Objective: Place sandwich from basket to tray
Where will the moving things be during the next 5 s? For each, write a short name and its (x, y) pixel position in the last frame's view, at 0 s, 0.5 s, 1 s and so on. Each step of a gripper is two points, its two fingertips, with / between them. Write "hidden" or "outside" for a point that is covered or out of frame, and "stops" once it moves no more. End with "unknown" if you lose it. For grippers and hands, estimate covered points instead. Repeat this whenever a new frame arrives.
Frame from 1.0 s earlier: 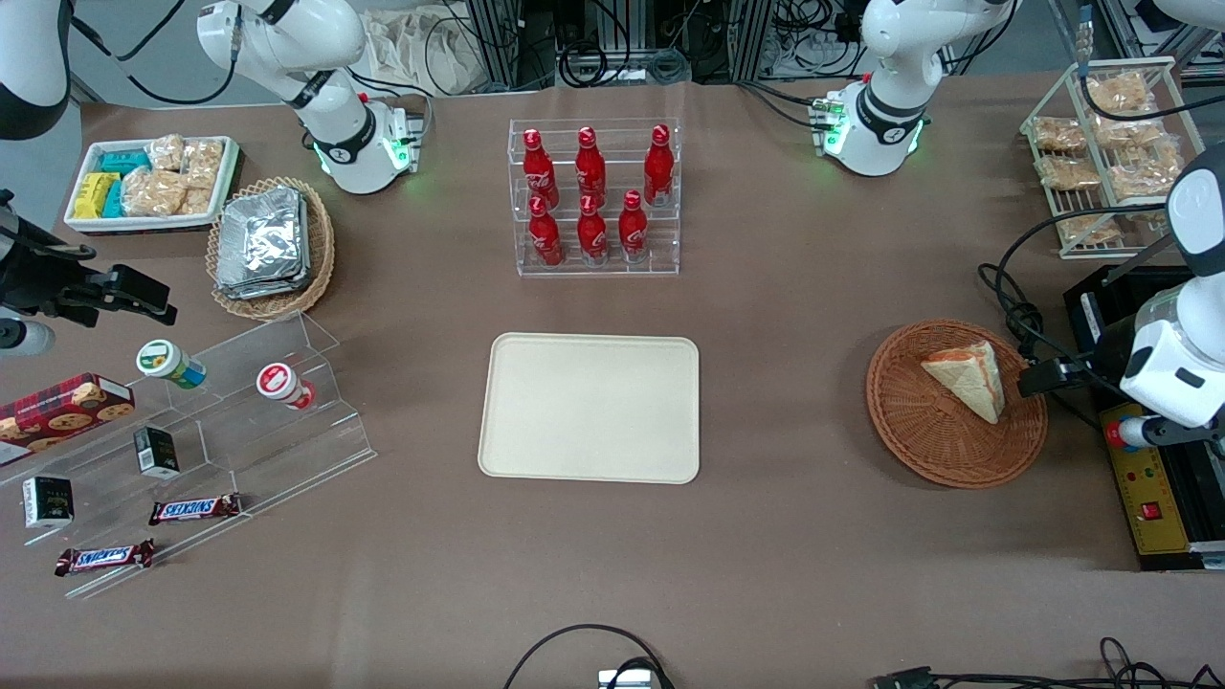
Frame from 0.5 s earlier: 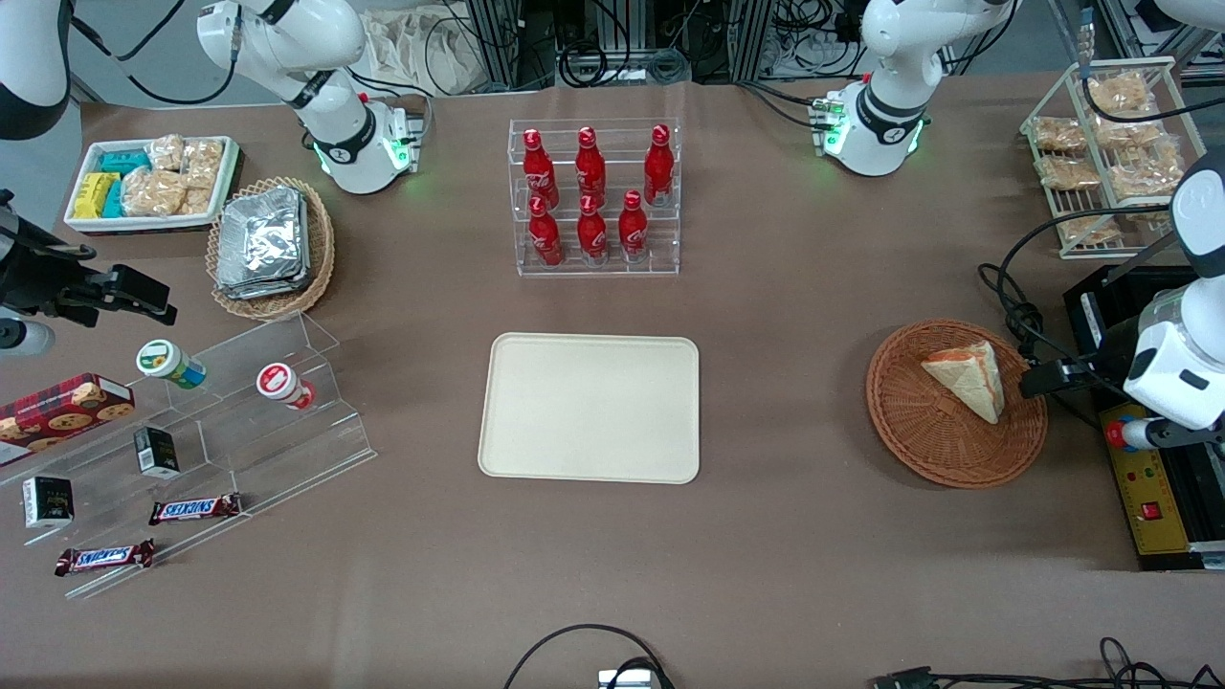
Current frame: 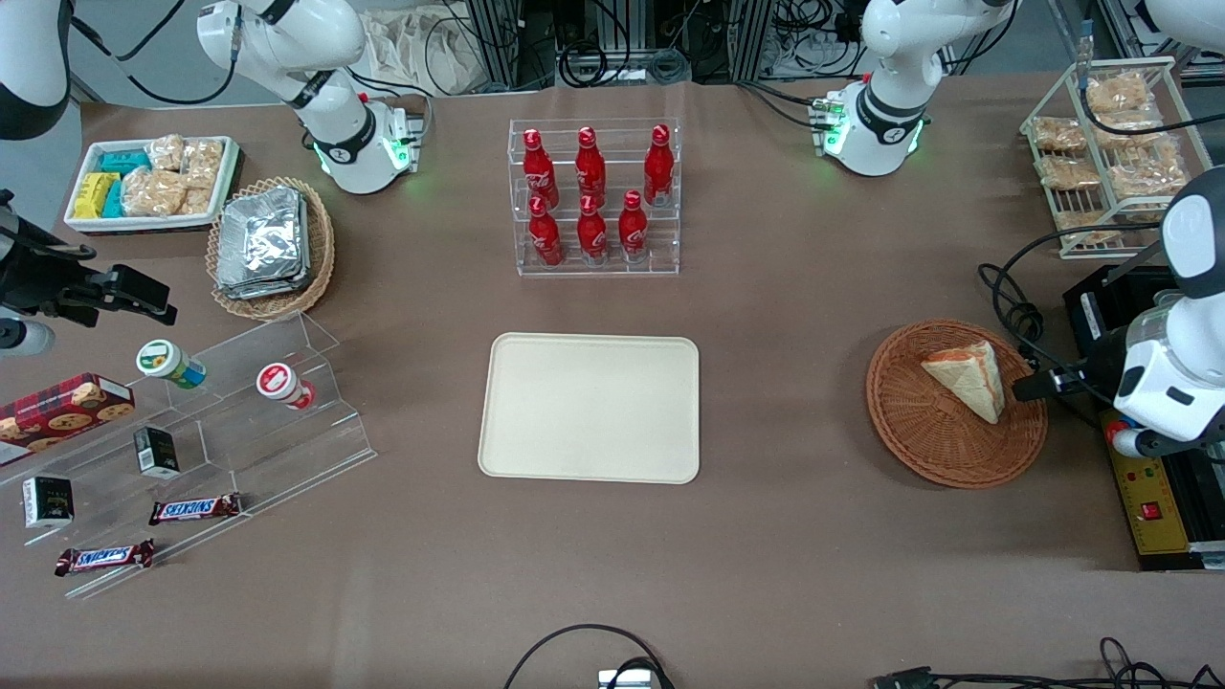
triangular sandwich: (968, 377) (968, 377) (968, 377) (968, 377) (968, 377) (971, 378) (1000, 382) (1000, 398) (888, 404) hidden hidden
gripper: (1019, 393)/(1083, 376) (994, 398)/(1042, 364) (976, 400)/(1013, 362) (971, 394)/(1005, 357) (960, 387)/(993, 351) (963, 384)/(984, 359) (1002, 380)/(1011, 371) (1018, 383)/(1027, 378) (890, 388)/(901, 385) (758, 381)/(768, 381) (692, 393)/(702, 393)

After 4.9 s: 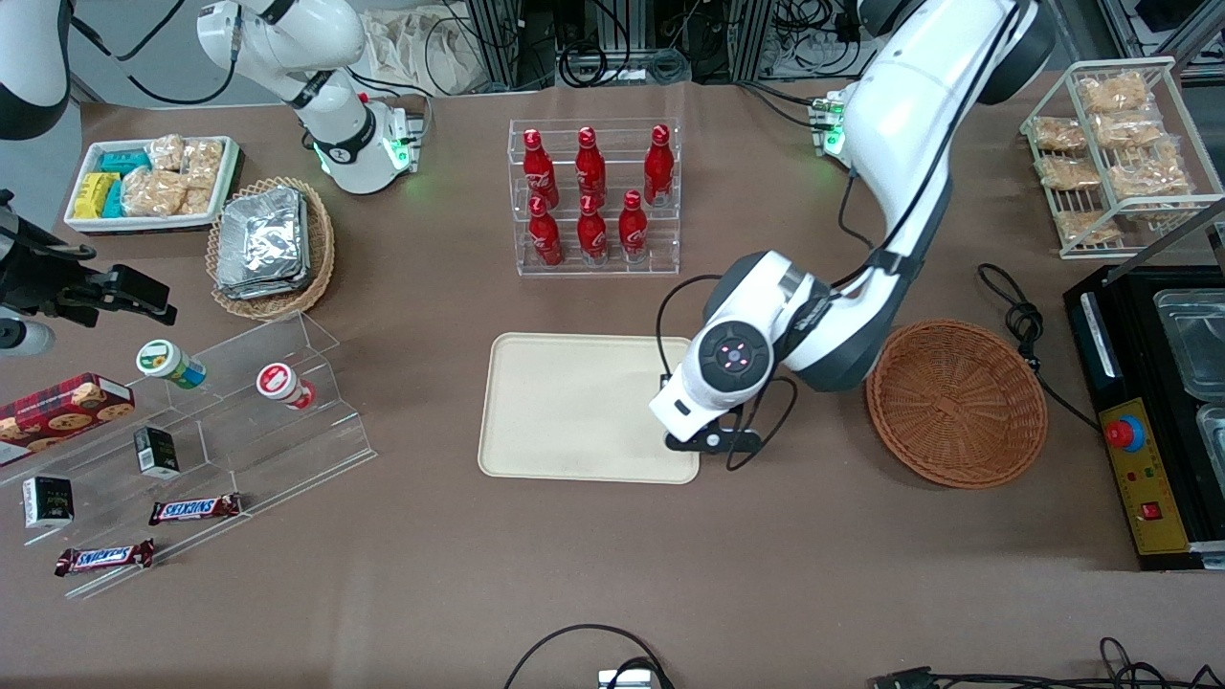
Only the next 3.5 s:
gripper: (696, 392)/(705, 393) (678, 392)/(687, 392) (658, 395)/(687, 396) (680, 381)/(736, 379) (805, 355)/(869, 346) (891, 334)/(958, 317) (963, 363)/(1031, 343) (983, 361)/(1052, 349)

